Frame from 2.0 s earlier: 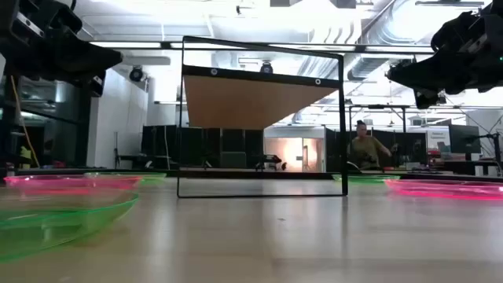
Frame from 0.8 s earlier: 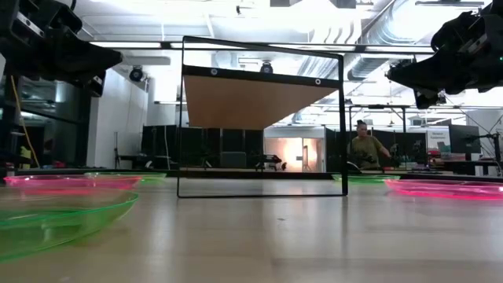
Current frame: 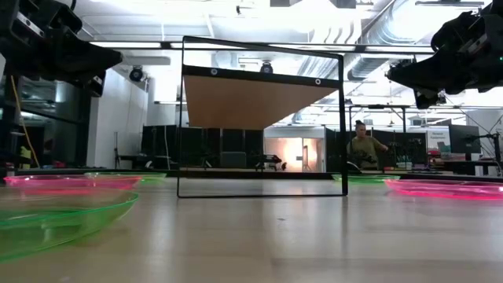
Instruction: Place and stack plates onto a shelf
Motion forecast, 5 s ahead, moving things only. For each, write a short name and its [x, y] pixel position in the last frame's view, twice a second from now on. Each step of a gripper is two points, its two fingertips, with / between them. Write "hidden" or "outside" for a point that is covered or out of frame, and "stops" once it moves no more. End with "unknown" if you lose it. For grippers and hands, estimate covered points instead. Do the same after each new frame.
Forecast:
robot's right gripper: [390, 78]/[390, 78] [390, 78]/[390, 78] [390, 78]/[390, 78] [390, 78]/[390, 78] [390, 78]/[390, 78] [390, 78]/[390, 78] [388, 50]/[388, 50] [388, 42]/[388, 42] [360, 121]/[360, 121] [391, 158]/[406, 162] [386, 177]/[403, 183]

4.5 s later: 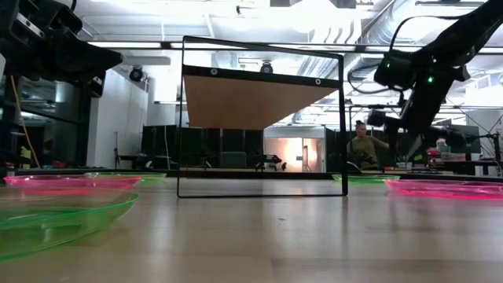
green plastic plate: [365, 179] [365, 179] [365, 179] [357, 178] [357, 178] [357, 178] [357, 178] [356, 178] [347, 171] [323, 132] [299, 94]
robot's right gripper: [391, 158]/[406, 162] [386, 177]/[403, 183] [393, 184]/[399, 186] [388, 155]/[388, 155] [400, 149]/[400, 149] [376, 165]/[384, 169] [387, 174]/[400, 178] [383, 184]/[390, 187] [375, 170]/[375, 170] [366, 140]/[366, 140] [345, 89]/[345, 89]

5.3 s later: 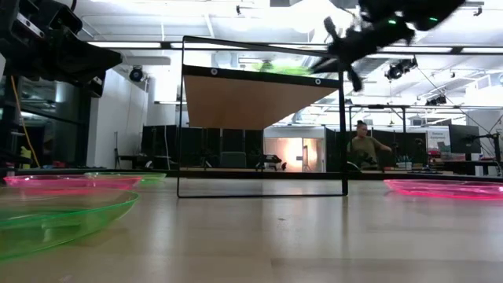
robot's left gripper: [121, 60]/[121, 60] [121, 60]/[121, 60] [121, 60]/[121, 60] [121, 60]/[121, 60] [121, 60]/[121, 60] [121, 60]/[121, 60] [121, 60]/[121, 60] [121, 60]/[121, 60] [123, 35]/[123, 35] [123, 17]/[123, 17] [134, 65]/[135, 59]
robot's right gripper: [308, 72]/[308, 72] [265, 98]/[265, 98] [265, 109]/[265, 109] [264, 108]/[264, 108] [261, 105]/[261, 106] [256, 98]/[262, 107] [294, 88]/[300, 95] [336, 52]/[337, 66] [341, 26]/[339, 39] [341, 31]/[340, 32] [340, 34]/[340, 34]

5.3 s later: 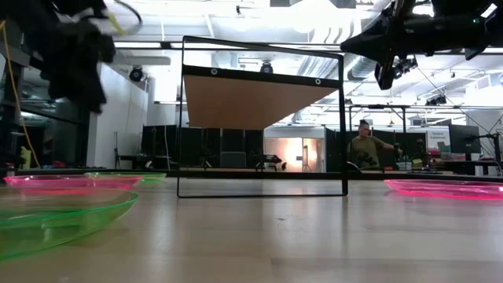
pink plastic plate: [72, 184] [72, 184] [73, 184] [81, 174] [102, 124] [123, 74] [156, 33] [196, 45] [236, 57] [253, 72] [252, 75]
robot's left gripper: [99, 115]/[103, 107] [95, 164]/[104, 160] [100, 183]/[107, 181] [104, 180]/[105, 180] [104, 150]/[104, 150] [82, 97]/[82, 97] [156, 22]/[156, 22] [231, 40]/[231, 40] [222, 62]/[222, 62] [227, 79]/[227, 79] [226, 84]/[229, 81]
robot's right gripper: [341, 47]/[341, 47] [341, 51]/[341, 51] [342, 56]/[342, 56] [342, 57]/[342, 57] stops

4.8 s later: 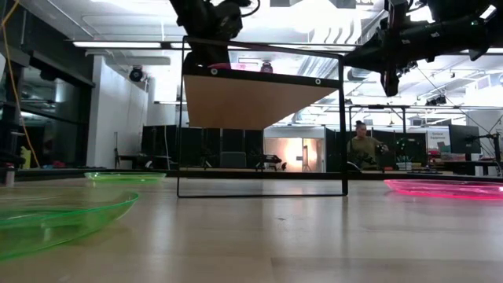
robot's left gripper: [227, 82]/[228, 81] [219, 68]/[224, 63] [211, 17]/[212, 9] [192, 30]/[193, 21] [192, 29]/[193, 20] [181, 55]/[182, 49] [162, 85]/[163, 79] stops
robot's right gripper: [341, 62]/[341, 62] [340, 29]/[340, 29] [325, 16]/[325, 24] [313, 27]/[315, 38] [313, 27]/[315, 38] [313, 27]/[315, 38] [318, 44]/[320, 57] [416, 128]/[427, 134] [461, 154]/[476, 157] [477, 163]/[497, 167] [486, 164]/outside

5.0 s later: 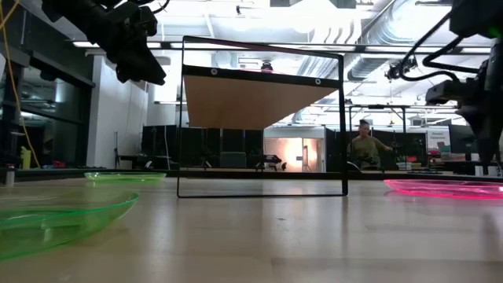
pink plastic plate: [448, 189] [448, 189] [448, 172] [435, 177] [417, 184] [411, 188] [406, 188] [400, 188] [394, 186] [387, 184] [369, 131]
robot's right gripper: [486, 164]/outside outside [501, 200]/outside [493, 195]/[494, 195] [464, 173]/[464, 173] [460, 159]/[460, 159] [439, 162]/[460, 169] [416, 179]/[436, 193] [426, 187]/[436, 194] [431, 188]/[432, 189] [404, 139]/[404, 139]

